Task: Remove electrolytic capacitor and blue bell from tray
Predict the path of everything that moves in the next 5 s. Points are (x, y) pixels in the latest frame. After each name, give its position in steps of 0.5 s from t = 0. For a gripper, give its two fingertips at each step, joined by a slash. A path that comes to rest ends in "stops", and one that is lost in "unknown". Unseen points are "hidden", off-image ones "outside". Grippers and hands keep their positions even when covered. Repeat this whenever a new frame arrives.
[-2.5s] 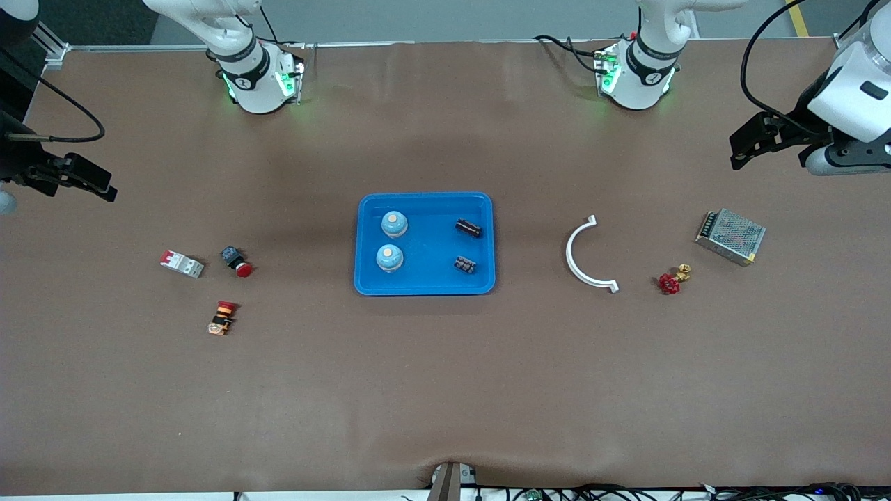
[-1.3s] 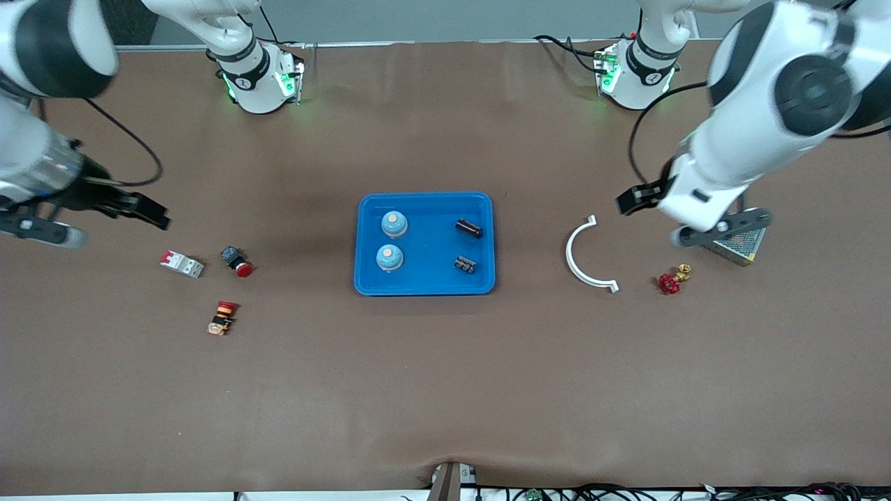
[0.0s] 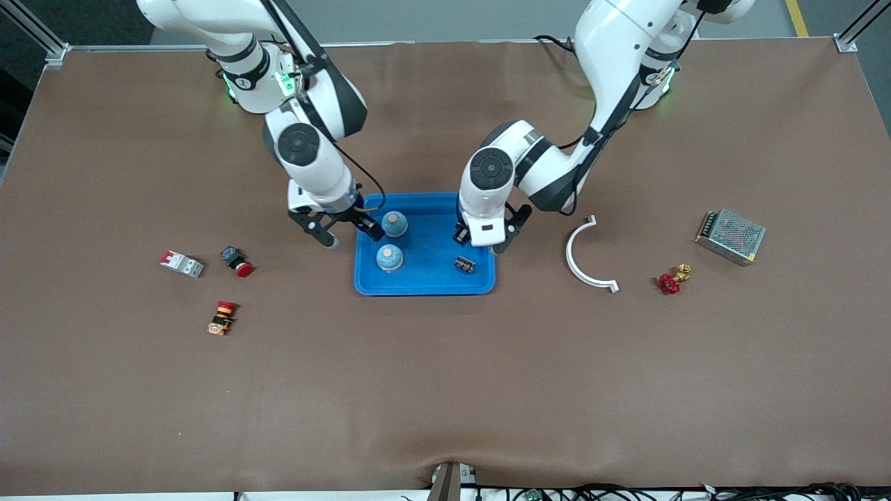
blue bell: (390, 257) (390, 257) (390, 257) (390, 257) hidden hidden hidden hidden (194, 231) (195, 231) (202, 235)
robot's left gripper: (464, 239)/(479, 219) (463, 233)/(471, 221) (466, 244)/(472, 235) (529, 256)/(538, 247) (611, 263)/(619, 253) (619, 254)/(626, 245) (608, 250)/(615, 242) (606, 265)/(625, 241) (576, 269)/(600, 235) (503, 268)/(524, 237) (467, 270)/(484, 242)
robot's right gripper: (350, 216)/(377, 237) (369, 231)/(395, 252) (374, 244)/(399, 266) (379, 248)/(398, 265) (373, 242)/(391, 258) (308, 238)/(333, 249) (234, 265)/(263, 262) (200, 248)/(227, 241) (184, 234)/(208, 225) (178, 236)/(202, 226) (187, 240)/(210, 232)

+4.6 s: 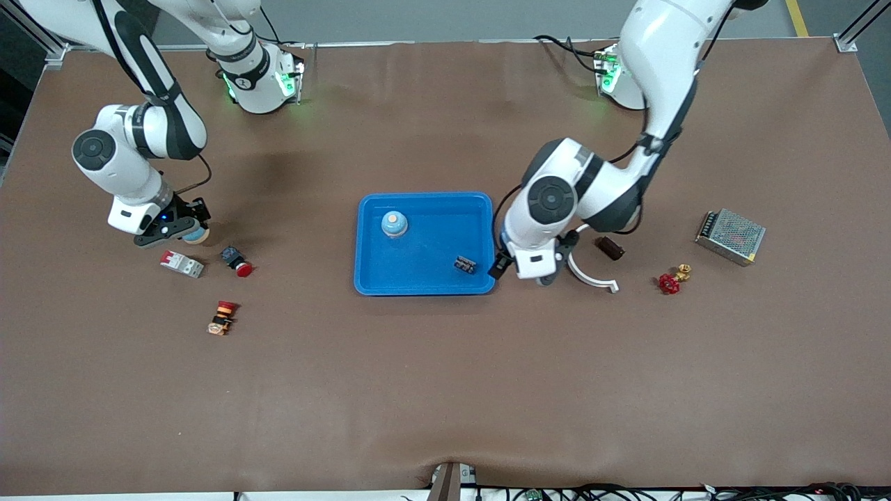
black capacitor with markings: (465, 264) (465, 264) hidden hidden hidden hidden hidden hidden hidden (613, 333) (613, 333)
robot's left gripper: (496, 269)/(516, 237) (466, 269)/(483, 242) (459, 269)/(474, 245) (461, 265)/(469, 252) (472, 274)/(480, 263) (542, 291)/(552, 280) (612, 308)/(621, 297) (610, 323)/(618, 313) (613, 332)/(620, 321) (610, 343)/(626, 322) (647, 338)/(676, 310)
robot's right gripper: (180, 236)/(203, 227) (187, 241)/(210, 232) (176, 237)/(210, 225) (183, 197)/(221, 195) (268, 187)/(301, 201) (342, 193)/(369, 211) (376, 197)/(401, 215) (388, 208)/(412, 226) (391, 213)/(411, 228) (395, 211)/(412, 225) (357, 219)/(379, 232)

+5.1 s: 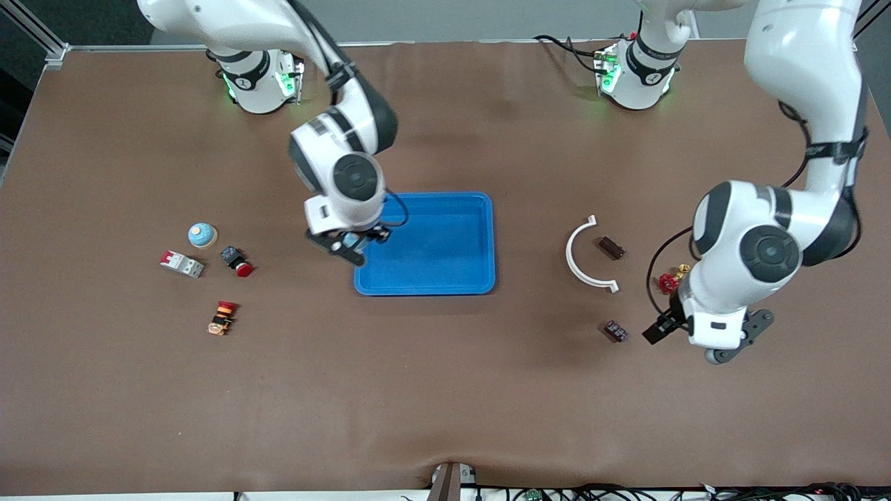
blue bell: hidden (215, 284) (169, 298) (174, 306) stops
robot's left gripper: (652, 335)/(682, 308) (697, 294)/(740, 273) (752, 246)/(807, 227) (766, 208)/(831, 198) (767, 173)/(830, 169) (756, 169)/(818, 167) (751, 174)/(812, 172) (754, 174)/(816, 171) (758, 175)/(819, 171) (757, 172)/(818, 169) (757, 165)/(819, 162)
robot's right gripper: (348, 223)/(370, 236) (207, 273)/(235, 274) (145, 292)/(172, 289) (170, 302)/(194, 298) (162, 303)/(186, 298) (161, 303)/(193, 298) (142, 301)/(180, 291) (99, 289)/(142, 279) (93, 253)/(144, 253) (75, 220)/(130, 222) (59, 208)/(115, 211)

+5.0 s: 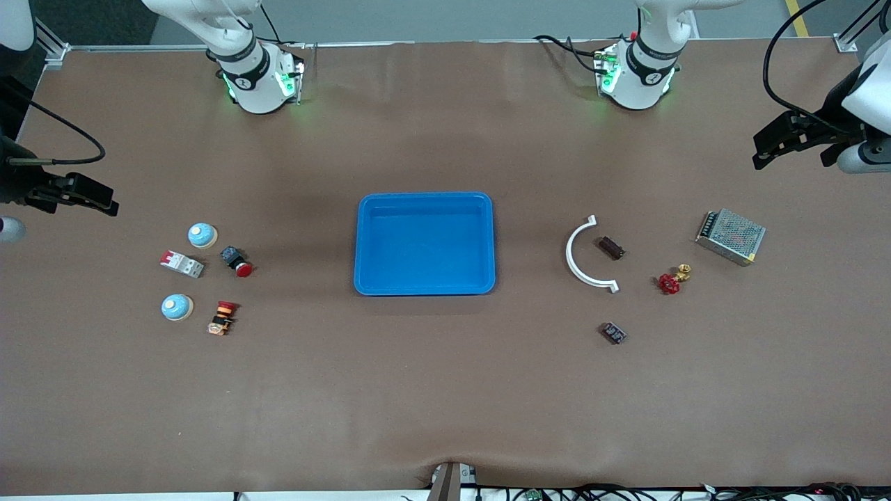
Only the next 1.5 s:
robot's right gripper: (59, 209)/(116, 211) (62, 207)/(118, 209) (62, 205)/(118, 207) (87, 205)/(138, 205)

